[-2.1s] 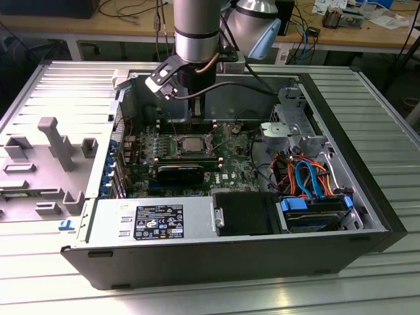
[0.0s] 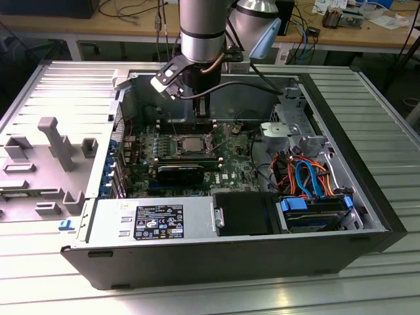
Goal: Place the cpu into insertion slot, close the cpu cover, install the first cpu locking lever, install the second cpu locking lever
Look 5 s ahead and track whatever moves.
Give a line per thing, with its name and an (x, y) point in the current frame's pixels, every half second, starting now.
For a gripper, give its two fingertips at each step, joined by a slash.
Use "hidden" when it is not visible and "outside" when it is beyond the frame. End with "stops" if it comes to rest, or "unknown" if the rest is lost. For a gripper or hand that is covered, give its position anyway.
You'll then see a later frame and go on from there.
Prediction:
gripper: (200, 129)/(200, 129) (200, 129)/(200, 129) (200, 127)/(200, 126) (204, 127)/(204, 126) (207, 127)/(207, 126) (207, 127)/(207, 126) (207, 127)/(207, 126) (212, 127)/(212, 126) (215, 126)/(215, 126) (221, 126)/(221, 126) (228, 126)/(228, 126)

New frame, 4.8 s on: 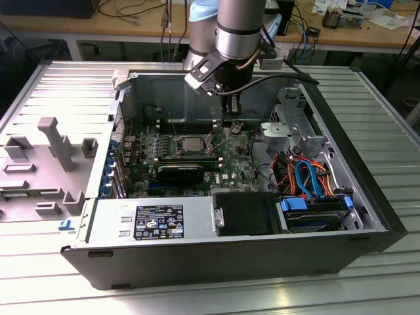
gripper: (225, 126)/(225, 126) (233, 127)/(233, 127) (237, 128)/(237, 127) (236, 130)/(236, 130) (235, 133)/(235, 133) (234, 134)/(234, 134) (231, 133)/(231, 133) (225, 132)/(225, 132) stops

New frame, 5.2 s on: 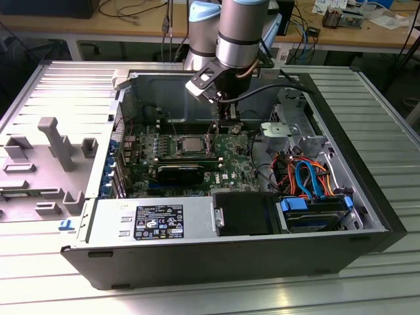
metal CPU socket cover: (212, 135) (212, 134) (211, 134) (210, 134) (208, 134) (204, 137) (199, 140) (194, 143) stops
gripper: (222, 132)/(222, 132) (221, 132)/(221, 132) (220, 132)/(220, 132) (218, 132)/(218, 132) (217, 132)/(217, 132) (215, 132)/(215, 132) (213, 132)/(213, 132) (211, 133)/(211, 132) (209, 133)/(209, 133) (206, 133)/(206, 133) (195, 134)/(195, 134)

